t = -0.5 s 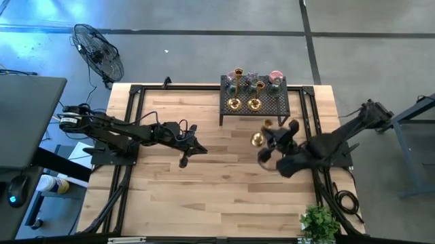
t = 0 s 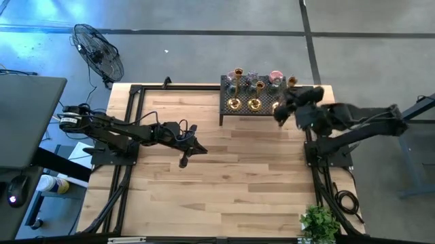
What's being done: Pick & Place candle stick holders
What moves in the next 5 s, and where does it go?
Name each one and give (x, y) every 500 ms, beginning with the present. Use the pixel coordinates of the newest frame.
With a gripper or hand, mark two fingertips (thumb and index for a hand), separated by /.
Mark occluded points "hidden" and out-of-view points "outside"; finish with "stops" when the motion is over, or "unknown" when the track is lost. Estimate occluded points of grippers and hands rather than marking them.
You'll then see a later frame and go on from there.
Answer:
gold candlestick holder: (284, 96) (282, 93) (280, 90) stops
robot's left gripper: (208, 152)/(207, 153) (208, 152)/(207, 153) (208, 152)/(207, 153) (207, 153)/(207, 154) (208, 153)/(207, 154) (208, 153)/(207, 154) (208, 153)/(207, 154) (208, 153)/(207, 154) (208, 153)/(207, 154) (207, 154)/(207, 155) (204, 143)/(204, 144)
robot's right gripper: (282, 92)/(283, 91) (285, 84)/(285, 84) (279, 83)/(280, 83) (279, 84)/(280, 84) (279, 85)/(280, 85) (278, 84)/(279, 84) (279, 83)/(280, 82) (279, 83)/(280, 82) (279, 83)/(280, 83) (279, 84)/(287, 80) (280, 100)/(283, 97)

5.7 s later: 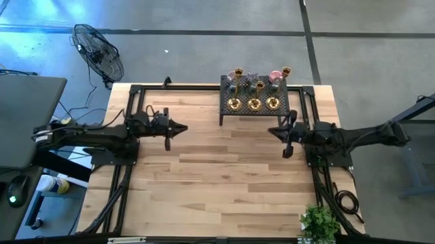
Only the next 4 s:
human hand: outside outside outside outside outside outside (22, 211)/(7, 197) (23, 205)/(11, 191) (23, 200)/(14, 185)
robot's left gripper: (188, 128)/(188, 129) (179, 124)/(179, 125) (171, 123)/(171, 124) (173, 125)/(173, 126) stops
robot's right gripper: (267, 130)/(267, 130) (277, 128)/(277, 128) (277, 124)/(277, 124) (284, 111)/(284, 111) stops

